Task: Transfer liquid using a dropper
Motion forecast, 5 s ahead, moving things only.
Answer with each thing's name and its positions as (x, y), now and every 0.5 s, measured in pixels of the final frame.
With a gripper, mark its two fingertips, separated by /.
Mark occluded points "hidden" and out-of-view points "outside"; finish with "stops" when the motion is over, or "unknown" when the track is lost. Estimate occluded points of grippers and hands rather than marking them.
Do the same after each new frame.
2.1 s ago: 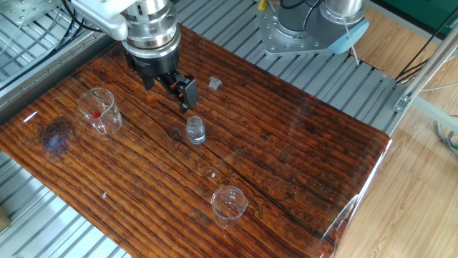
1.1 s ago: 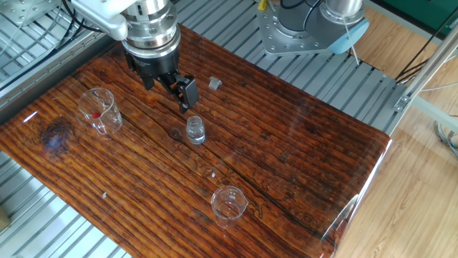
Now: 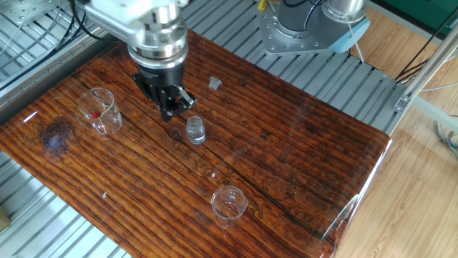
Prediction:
gripper: (169, 117)/(168, 116) (168, 119)/(167, 118) (154, 113)/(153, 113) (144, 104)/(143, 104) (140, 100)/(139, 100) (141, 97)/(140, 97) (151, 81)/(150, 81) (133, 87)/(132, 87) (102, 105)/(100, 105) (97, 118)/(80, 118) (93, 127)/(76, 127)

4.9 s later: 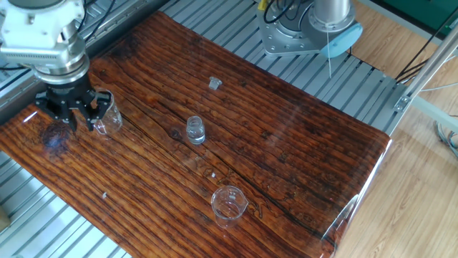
gripper: (93, 126)/(76, 126) (97, 123)/(80, 123) (104, 117)/(88, 118) (105, 117)/(88, 117) (106, 119)/(89, 119) (105, 118)/(89, 118) (106, 119)/(89, 119) (105, 119)/(89, 119) (105, 117)/(89, 117) (107, 113)/(91, 114) (105, 111)/(89, 111)

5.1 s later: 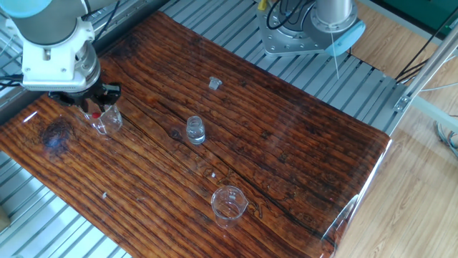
gripper: (105, 108)/(88, 108) (105, 106)/(88, 106) (102, 121)/(85, 121) (101, 121)/(84, 121) (107, 119)/(91, 119) stops

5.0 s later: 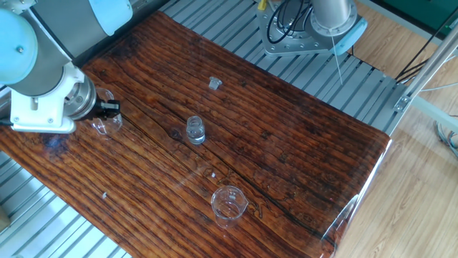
glass dropper with red bulb: hidden hidden hidden hidden hidden hidden (102, 112) (105, 103) (104, 102) (98, 108) (100, 104)
gripper: (106, 117)/(92, 116) (106, 116)/(92, 115) (106, 116)/(92, 116) (106, 117)/(94, 116) (104, 117)/(95, 117) (101, 115)/(98, 115) (98, 109)/(97, 109) (104, 99)/(103, 99) (103, 97)/(102, 97) (96, 101)/(95, 101) (101, 94)/(100, 94)

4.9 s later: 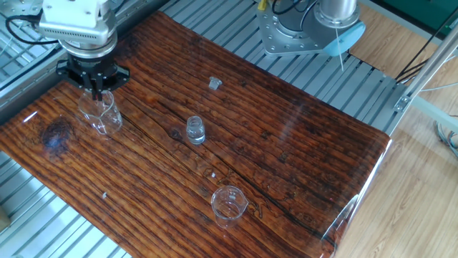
glass dropper with red bulb: (99, 105) (101, 101) (103, 102) (105, 96) (112, 87) (140, 93) (158, 94) (174, 94) (183, 99) (184, 105) (185, 107)
gripper: (99, 97)/(98, 97) (101, 92)/(100, 92) (103, 93)/(102, 93) (106, 87)/(105, 87) (114, 77)/(113, 77) (135, 81)/(134, 81) (166, 83)/(165, 83) (178, 81)/(178, 81) (182, 88)/(181, 88) (183, 96)/(182, 96) (182, 97)/(181, 97)

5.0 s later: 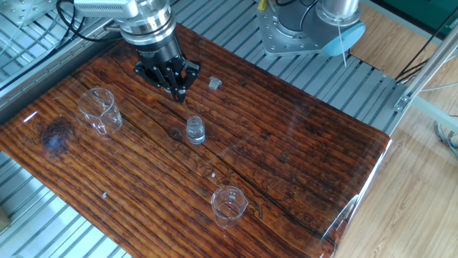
glass dropper with red bulb: (185, 107) (185, 111) (186, 113) (187, 116) (188, 118) (188, 118) (189, 119) (189, 120) (190, 121) (190, 122) (192, 125)
gripper: (182, 97)/(181, 97) (183, 102)/(182, 102) (183, 105)/(182, 105) (185, 108)/(184, 108) (186, 110)/(186, 109) (186, 110)/(186, 109) (186, 111)/(186, 111) (188, 113)/(187, 113) (188, 113)/(187, 113) (191, 114)/(186, 113) (196, 114)/(182, 113)

